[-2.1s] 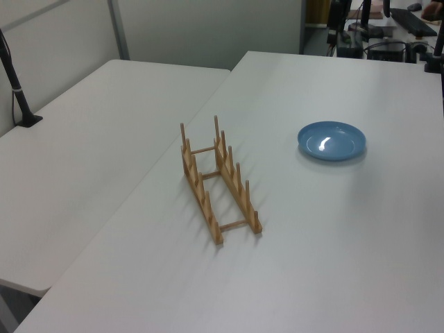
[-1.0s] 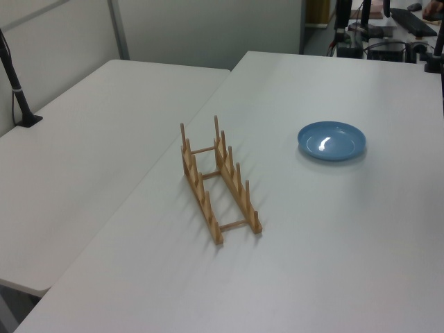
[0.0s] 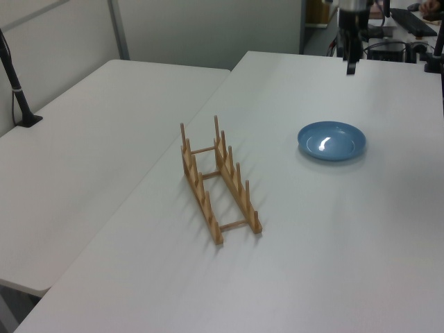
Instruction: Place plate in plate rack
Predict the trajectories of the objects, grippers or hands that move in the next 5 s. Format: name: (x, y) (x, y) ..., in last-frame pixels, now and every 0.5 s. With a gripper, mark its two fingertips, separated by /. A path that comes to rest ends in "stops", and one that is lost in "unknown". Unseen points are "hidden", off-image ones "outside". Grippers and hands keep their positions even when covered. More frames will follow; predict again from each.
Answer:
blue plate: (332, 141) (332, 141) (332, 141) (332, 141) (330, 141) (323, 140) (315, 133) (297, 107) (274, 75) (252, 60) (232, 57)
gripper: (346, 63)/(350, 76) (339, 86)/(340, 100) (334, 106)/(333, 120) (335, 118)/(330, 131) (336, 122)/(333, 128) (334, 124)/(333, 125) (328, 117)/(327, 118) (311, 85)/(310, 86) (293, 50)/(292, 51) (275, 36)/(274, 37) (260, 35)/(259, 35)

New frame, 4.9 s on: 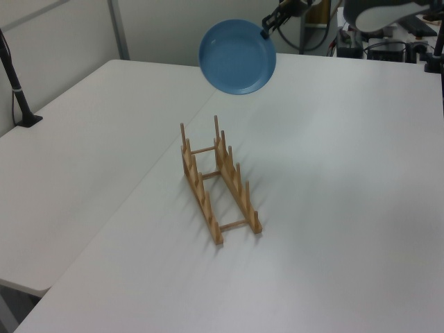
blue plate: (237, 57) (217, 58) (205, 84) (204, 97) (207, 110) (207, 114) (207, 129) (208, 138) stops
gripper: (265, 35)/(263, 36) (249, 37)/(247, 38) (237, 60)/(236, 61) (232, 68)/(231, 69) (235, 84)/(234, 85) (235, 88)/(234, 89) (235, 103)/(233, 104) (239, 101)/(227, 116) (239, 84)/(220, 98) (255, 68)/(227, 79) (306, 56)/(277, 66)

